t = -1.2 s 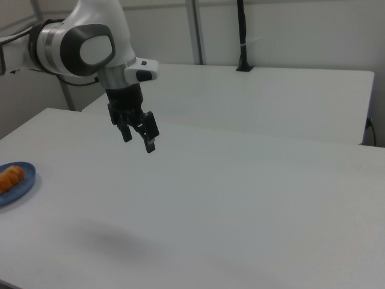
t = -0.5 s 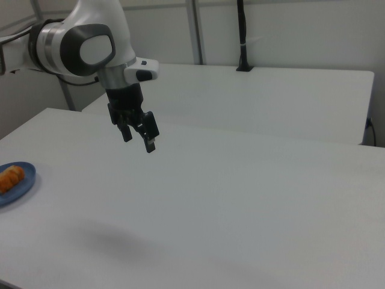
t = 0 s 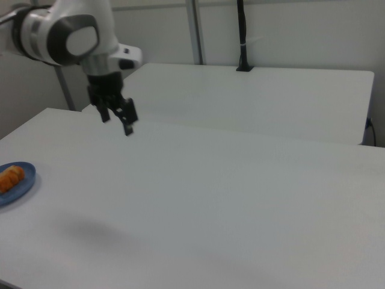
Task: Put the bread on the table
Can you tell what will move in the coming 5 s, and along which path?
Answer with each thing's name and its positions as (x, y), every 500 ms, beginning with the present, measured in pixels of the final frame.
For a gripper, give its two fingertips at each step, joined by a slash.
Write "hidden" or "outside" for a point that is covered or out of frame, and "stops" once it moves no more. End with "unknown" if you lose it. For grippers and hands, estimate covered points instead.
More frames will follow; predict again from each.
golden bread roll: (9, 179) (9, 179) (9, 179) (9, 179) (9, 179) (9, 179) (8, 172) (7, 159) (5, 145) (17, 131) (54, 124)
gripper: (129, 133)/(108, 121) (74, 113)/(55, 102) (26, 112)/(7, 101) (16, 132)/outside (15, 155)/outside (15, 169)/outside (16, 179)/outside (13, 179)/(9, 177) (14, 152)/(11, 151) (7, 130)/(5, 129) (61, 120)/(58, 120)

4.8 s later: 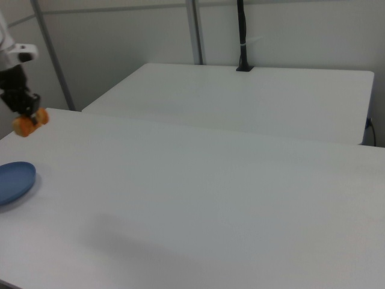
golden bread roll: (31, 122) (92, 128) (152, 134) (184, 140) (188, 150) (185, 163) (181, 171) (176, 168) (172, 167) stops
gripper: (33, 124)/(30, 123) (107, 123)/(104, 122) (162, 135)/(159, 134) (192, 142)/(189, 142) (189, 149)/(186, 149) (184, 167)/(181, 167) (189, 171)/(178, 172) (179, 168)/(159, 168) (179, 165)/(159, 167) (176, 158)/(157, 157) (163, 132)/(144, 127)

